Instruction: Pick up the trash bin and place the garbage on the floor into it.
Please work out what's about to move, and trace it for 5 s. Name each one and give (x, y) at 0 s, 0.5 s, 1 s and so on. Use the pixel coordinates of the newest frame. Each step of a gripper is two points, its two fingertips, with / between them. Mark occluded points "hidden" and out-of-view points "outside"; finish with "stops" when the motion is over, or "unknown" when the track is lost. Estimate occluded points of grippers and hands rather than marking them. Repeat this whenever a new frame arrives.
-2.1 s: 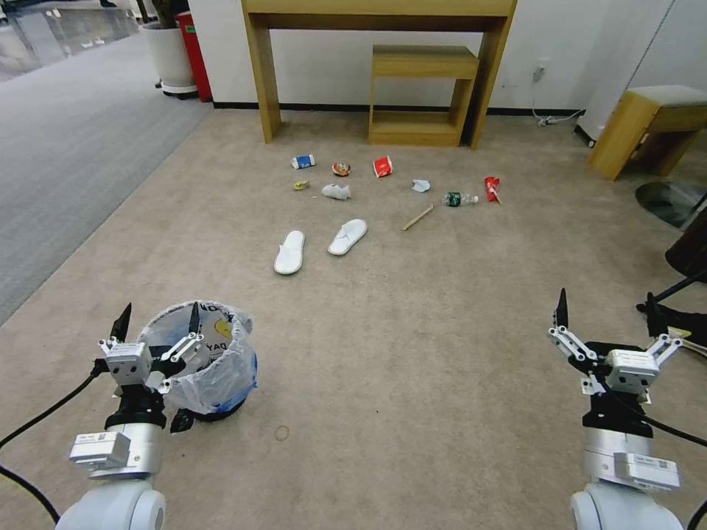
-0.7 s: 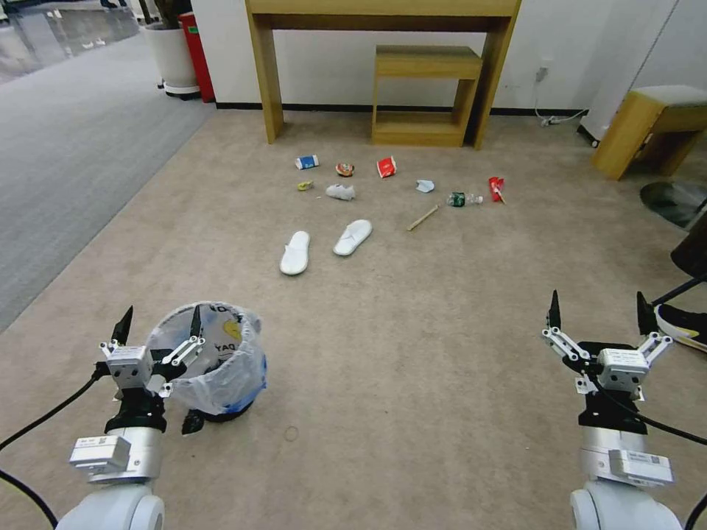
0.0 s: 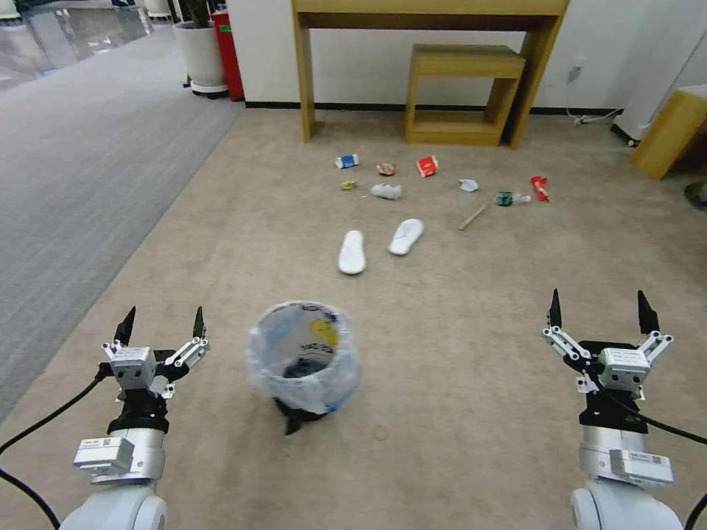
trash bin with plastic liner: (303, 360) (350, 362) (344, 381) (343, 413) (344, 424) (344, 424) (344, 424) (344, 424) (344, 424) (336, 425) (330, 423)
white slipper: (407, 236) (433, 238) (432, 245) (435, 257) stops
white slipper: (351, 253) (380, 254) (378, 262) (378, 275) stops
crumpled white plastic bag: (386, 191) (410, 192) (408, 197) (409, 206) stops
robot's left gripper: (137, 314)/(203, 313) (136, 316)/(204, 314) (135, 314)/(204, 313) (138, 312)/(206, 312) (155, 320)/(220, 319) (244, 383)/(295, 382) (260, 400)/(307, 405) (257, 394)/(301, 400) (259, 396)/(304, 401) (266, 403)/(292, 405) (277, 405)/(280, 405)
robot's right gripper: (640, 295)/(555, 293) (641, 293)/(556, 292) (638, 292)/(554, 291) (641, 289)/(556, 288) (641, 292)/(557, 290) (641, 287)/(556, 286) (619, 283)/(540, 285) stops

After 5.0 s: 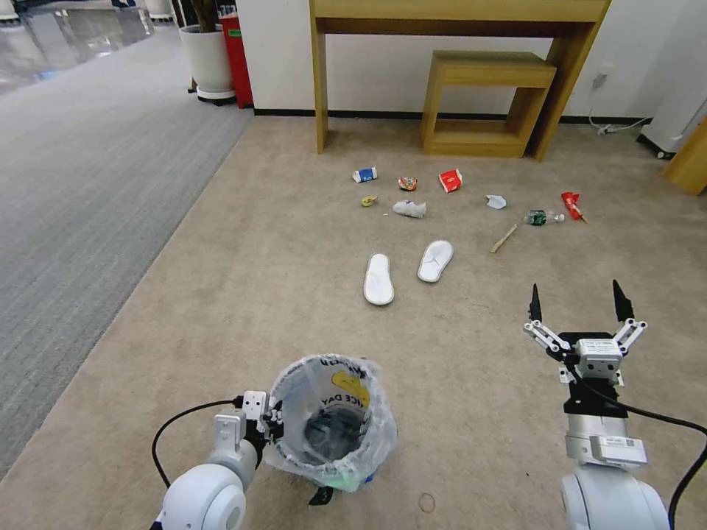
trash bin with plastic liner: (330, 423) (318, 424) (276, 368) (245, 345) (224, 344) (202, 343) (192, 342) stops
white slipper: (435, 261) (435, 261) (435, 261) (436, 261) (438, 261) (440, 261) (444, 263) (448, 268) (453, 272) (463, 293) (485, 347)
white slipper: (379, 280) (379, 280) (379, 280) (380, 280) (382, 280) (385, 280) (388, 283) (393, 288) (397, 293) (403, 317) (415, 378)
crumpled white plastic bag: (410, 209) (410, 209) (410, 209) (411, 209) (412, 209) (414, 209) (417, 210) (421, 213) (425, 216) (431, 231) (445, 265)
robot's left gripper: (277, 405)/(280, 405) (270, 397)/(271, 397) (225, 349)/(226, 349) (144, 348)/(145, 348) (132, 355)/(133, 355) (129, 353)/(130, 353) (134, 353)/(135, 352) (130, 353)/(131, 353) (120, 351)/(121, 351) stops
robot's right gripper: (615, 285)/(535, 289) (620, 282)/(539, 285) (630, 280)/(547, 282) (627, 287)/(547, 286) (626, 287)/(547, 286) (627, 284)/(547, 285) (629, 282)/(548, 283) stops

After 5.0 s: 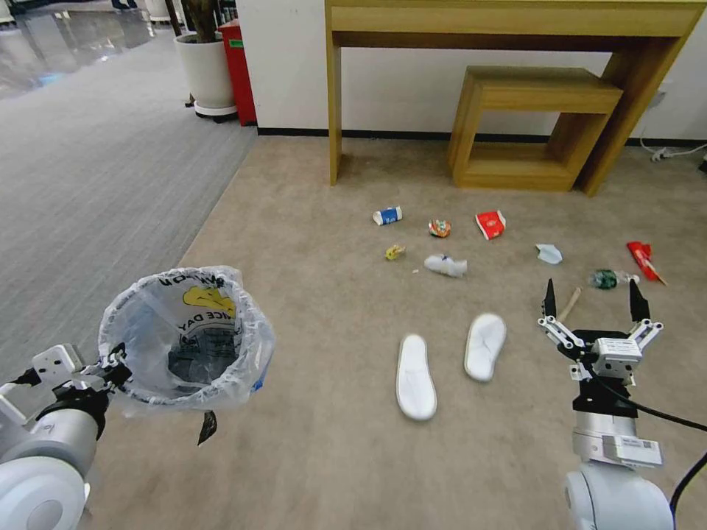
trash bin with plastic liner: (187, 340) (193, 344) (192, 345) (191, 345) (188, 347) (185, 350) (184, 351) (183, 352) (182, 353) (195, 355) (221, 365)
white slipper: (485, 347) (505, 412) (507, 416) (509, 420) (509, 422) (509, 422) (509, 422) (509, 422) (509, 422) (502, 397) (456, 317)
white slipper: (415, 378) (426, 455) (428, 460) (429, 464) stops
crumpled white plastic bag: (445, 265) (457, 307) (458, 309) stops
robot's left gripper: (123, 348)/(124, 348) (128, 350)/(128, 350) (126, 350)/(127, 350) (126, 352)/(127, 351) (130, 354)/(130, 354) (119, 358)/(120, 358) (117, 361)/(117, 361) (116, 361)/(117, 360) (119, 361)/(119, 361) (128, 361)/(129, 361) (169, 375)/(170, 374)
robot's right gripper: (632, 284)/(550, 283) (631, 284)/(550, 283) (627, 290)/(548, 288) (554, 341)/(498, 336) (498, 370)/(454, 364) (499, 380)/(459, 373) (517, 389)/(477, 382) (531, 400)/(494, 393) (521, 401)/(506, 399) (521, 394)/(521, 394) (461, 294)/(461, 294)

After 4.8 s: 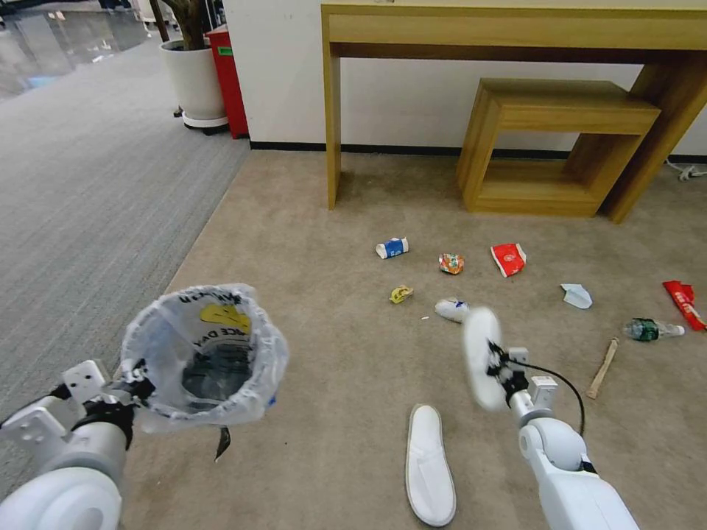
trash bin with plastic liner: (204, 357) (246, 377) (259, 377) (265, 375) (260, 371) (243, 367) (237, 368) (226, 367) (223, 368) stops
white slipper: (485, 359) (413, 255) (305, 294) (245, 324) (250, 350) (235, 375) (231, 377) (221, 375) (218, 378) (214, 380) (213, 381)
robot's left gripper: (146, 365)/(147, 364) (190, 382)/(190, 381) (216, 380)/(216, 380) (208, 377)/(209, 377) (205, 374)/(206, 373) (186, 370)/(186, 370) (178, 369)/(179, 369) (168, 368)/(169, 367) (159, 369)/(160, 369) stops
robot's right gripper: (485, 334)/(485, 334) (424, 253)/(424, 253) (320, 268)/(320, 268) (247, 312)/(247, 312) (274, 307)/(262, 320) (402, 279)/(364, 287) (500, 349)/(452, 341) (479, 382)/(431, 379) (443, 441)/(400, 443) (439, 457)/(399, 461) (427, 461)/(408, 463)

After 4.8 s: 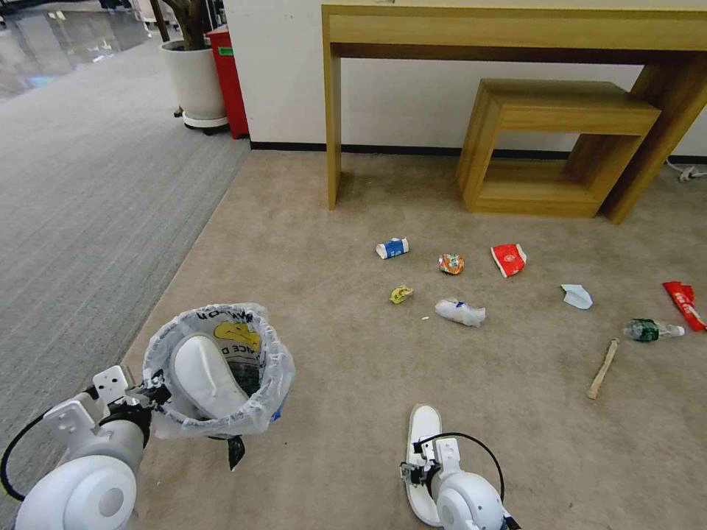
trash bin with plastic liner: (218, 371) (220, 371) (224, 372) (237, 375) (248, 375) (247, 372) (246, 372) (244, 368) (233, 364) (217, 359) (196, 346)
white slipper: (212, 381) (213, 381) (218, 381) (230, 383) (241, 383) (241, 381) (241, 381) (235, 377) (222, 375) (205, 370) (182, 356)
white slipper: (430, 466) (424, 448) (413, 373) (375, 271) (316, 272) (273, 300) (267, 325) (254, 381) (240, 390) (225, 384) (205, 372)
robot's left gripper: (160, 374)/(161, 373) (164, 374)/(165, 374) (164, 375)/(164, 375) (183, 378)/(184, 378) (190, 376)/(191, 376) (191, 373)/(192, 372) (191, 373)/(192, 373) (190, 371)/(191, 370) (172, 372)/(173, 372) (160, 365)/(161, 365) (130, 355)/(131, 355)
robot's right gripper: (433, 461)/(404, 464) (424, 460)/(417, 461) (423, 374)/(423, 374) (395, 290)/(395, 290) (321, 291)/(321, 291) (284, 316)/(283, 316) (280, 336)/(278, 339) (311, 328)/(293, 355) (502, 279)/(452, 283) (592, 306)/(532, 302) (577, 314)/(519, 309)

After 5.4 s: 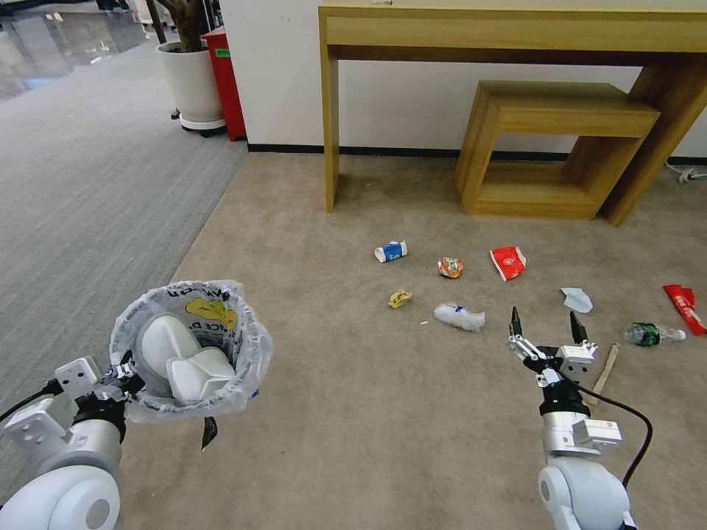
crumpled white plastic bag: (460, 317) (475, 369) (490, 420) (502, 459) (502, 456) (502, 456) (502, 456) (503, 458) (506, 464) (506, 461) (505, 457)
robot's left gripper: (129, 355)/(130, 354) (136, 360)/(137, 360) (137, 359)/(138, 359) (137, 360)/(138, 360) stops
robot's right gripper: (572, 315)/(515, 310) (573, 312)/(515, 307) (568, 311)/(511, 306) (561, 309)/(506, 305) (534, 319)/(485, 324) (508, 358)/(473, 379) (514, 393)/(489, 423) (501, 419)/(483, 454) (501, 441)/(489, 469) (496, 451)/(493, 458) (464, 426)/(464, 426)

